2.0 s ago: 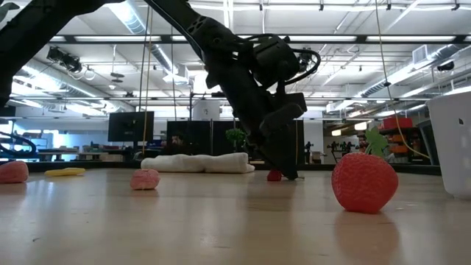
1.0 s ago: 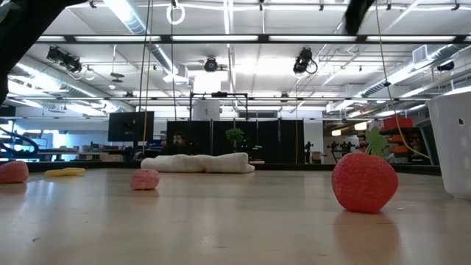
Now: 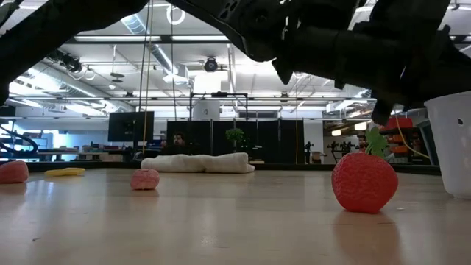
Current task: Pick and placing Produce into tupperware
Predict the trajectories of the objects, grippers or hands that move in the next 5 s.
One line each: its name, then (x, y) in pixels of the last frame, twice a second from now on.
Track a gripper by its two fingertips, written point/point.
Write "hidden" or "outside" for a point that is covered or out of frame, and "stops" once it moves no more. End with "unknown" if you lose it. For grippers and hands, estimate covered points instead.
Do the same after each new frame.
robot's left gripper: outside outside (341, 60)/(348, 46) (352, 104)/(370, 84) (349, 159)/(376, 141) (357, 155)/(386, 135) (339, 159)/(364, 142) (311, 163)/(338, 143) (325, 152)/(355, 127) (336, 154)/(368, 129) (336, 155)/(368, 131)
robot's right gripper: outside outside outside outside/(350, 1) outside/(350, 2) stops

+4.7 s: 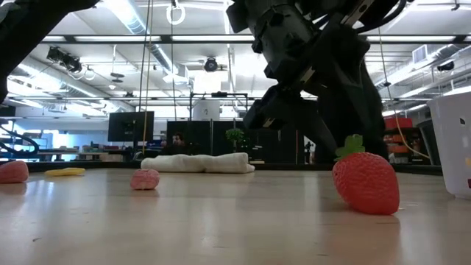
red strawberry with green leaf: (365, 180) (365, 180) (365, 180) (365, 180) (368, 180) (380, 171) (421, 125) (461, 80) hidden hidden hidden
robot's left gripper: (335, 154)/(367, 130) (338, 157)/(369, 134) (340, 157)/(371, 136) (347, 155)/(372, 138) (363, 147)/(370, 143) (368, 144)/(369, 144) (423, 37)/(423, 37) outside outside (403, 77)/(415, 61) (229, 99)/(228, 86)
robot's right gripper: outside/(352, 4) outside/(352, 4) outside/(352, 4) outside/(352, 4) outside/(352, 4) outside/(352, 4) (362, 8)/(366, 13) (373, 14)/(379, 19) (373, 14)/(379, 20) (373, 14)/(379, 20) (370, 16)/(376, 22)

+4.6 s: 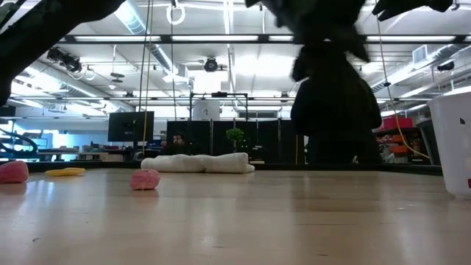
flat yellow toy produce: (65, 172) (65, 172) (65, 172) (65, 172) (65, 172) (70, 167) (168, 94) (300, 62) (441, 40) hidden hidden
robot's left gripper: (362, 78)/(372, 62) (225, 103)/(223, 93) (126, 99)/(127, 96) (69, 144)/(80, 144) (58, 170)/(73, 172) (64, 176)/(72, 177) (158, 118)/(159, 118) outside outside outside (398, 92)/(422, 62)
robot's right gripper: (373, 14)/(379, 20) (368, 17)/(375, 23) (365, 24)/(372, 30) (362, 22)/(370, 27) (361, 21)/(368, 26) (361, 20)/(368, 26) (360, 20)/(367, 25) (360, 21)/(369, 24) (380, 30)/(390, 33) (381, 34)/(390, 37) (381, 37)/(390, 40)

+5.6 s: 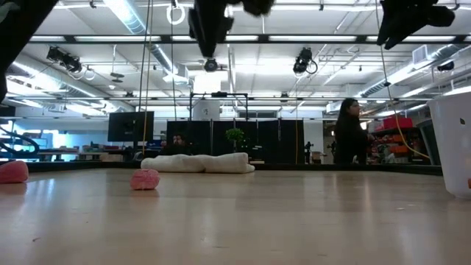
pink fruit segment: (12, 172) (12, 172) (12, 172) (12, 172) (12, 172) (12, 172) (12, 172) (11, 172) (38, 154) (172, 78) (291, 14)
robot's left gripper: (208, 63)/(210, 50) (110, 48)/(113, 43) (22, 104)/(27, 100) (17, 132)/(19, 121) (5, 155)/(5, 149) (13, 161)/(13, 156) (20, 161)/(22, 156) (17, 172)/(22, 169) (9, 177)/(13, 175) (185, 61)/(186, 58) outside
robot's right gripper: (378, 46)/(386, 50) (362, 30)/(365, 38) (323, 45)/(328, 53) (319, 54)/(325, 61) (319, 54)/(325, 61) (317, 54)/(323, 61) (317, 54)/(323, 61) (317, 54)/(323, 61) (317, 54)/(323, 61) (313, 43)/(320, 46) (345, 11)/(352, 17)

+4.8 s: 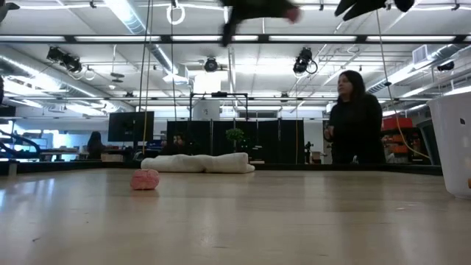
pink fruit segment: (145, 180) (145, 180) (145, 180) (145, 180) (145, 180) (145, 180) (145, 180) (145, 180) (145, 180) (97, 181) (49, 182)
robot's left gripper: (292, 13)/(293, 10) outside outside (336, 80)/(352, 55) (211, 42)/(212, 38) (191, 10)/(193, 6) (177, 23)/(181, 20) (174, 26)/(179, 24) stops
robot's right gripper: (334, 15)/(342, 20) (352, 21)/(359, 25) (350, 32)/(358, 35) (354, 37)/(359, 41) (334, 13)/(337, 24) (257, 27)/(258, 40) (192, 91)/(197, 103) (123, 99)/(141, 117) (137, 139)/(153, 152) (137, 172)/(155, 175) (78, 97)/(102, 116)

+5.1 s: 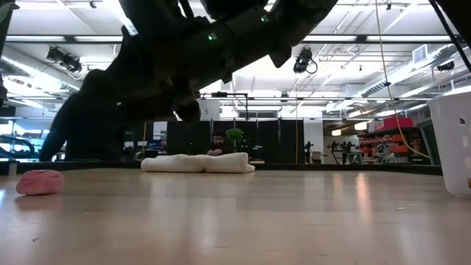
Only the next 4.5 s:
pink fruit segment: (40, 183) (40, 183) (40, 183) (40, 183) (40, 183) (46, 183) (49, 183) (50, 183) (72, 169) (139, 80)
robot's right gripper: (79, 97)/(102, 115) (70, 85)/(93, 105) (64, 115)/(89, 132) (29, 122)/(61, 138) outside/(11, 156) outside/(37, 177) (11, 192)/(50, 192) (12, 216)/(58, 211) (31, 216)/(67, 211) (122, 91)/(125, 93)

